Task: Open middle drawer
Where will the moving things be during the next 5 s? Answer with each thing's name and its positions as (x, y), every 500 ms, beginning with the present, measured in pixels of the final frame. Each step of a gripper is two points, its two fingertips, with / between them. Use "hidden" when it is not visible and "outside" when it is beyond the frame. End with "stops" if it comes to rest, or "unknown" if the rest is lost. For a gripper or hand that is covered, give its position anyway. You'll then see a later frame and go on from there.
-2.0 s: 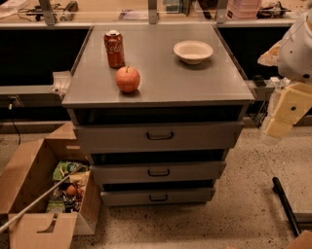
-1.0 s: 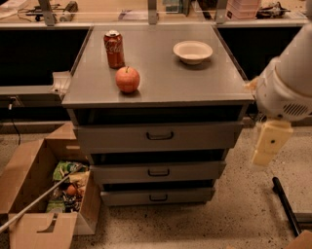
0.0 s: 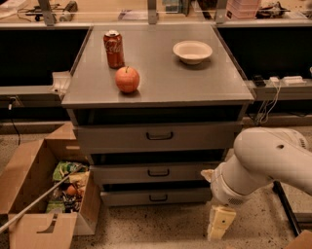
robot gripper: (201, 173)/(212, 240) (200, 174)/(209, 240) (194, 181)/(200, 241) (189, 185)/(191, 240) (187, 180)/(188, 233) (185, 173)/(187, 225) (182, 164)/(185, 213) (181, 157)/(182, 203) (176, 160)/(176, 191) (176, 161)/(176, 179) (176, 161)/(175, 175)

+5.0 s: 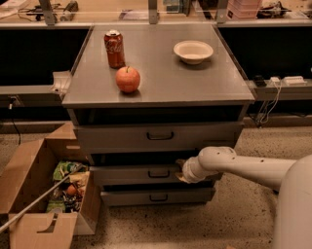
grey drawer with black handle: (158, 171) (159, 172) (159, 173) (159, 173) (159, 174) (159, 174) (159, 174) (159, 175) (159, 178) (159, 181) (159, 181)
robot gripper: (176, 161)/(175, 175) (176, 162)/(176, 174) (176, 163)/(177, 173) (176, 164)/(176, 177) (178, 159)/(177, 188) (179, 155)/(178, 196) (176, 162)/(176, 196) (175, 167)/(175, 187) (177, 173)/(177, 189) (178, 178)/(178, 194) (179, 179)/(180, 199)

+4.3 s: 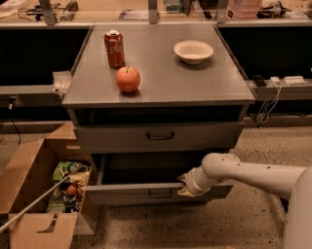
robot gripper: (178, 178)/(178, 193) (179, 179)/(179, 197) (179, 180)/(181, 202) (181, 177)/(184, 210) (181, 173)/(186, 217) (180, 173)/(186, 220) (180, 181)/(185, 220) (180, 184)/(182, 212) (180, 186)/(181, 206) (180, 189)/(182, 204) (180, 192)/(182, 206)

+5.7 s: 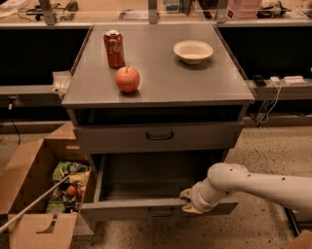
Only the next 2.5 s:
robot gripper: (180, 196)/(183, 209) (180, 197)/(183, 211) (180, 200)/(183, 214) (181, 204)/(183, 218) stops

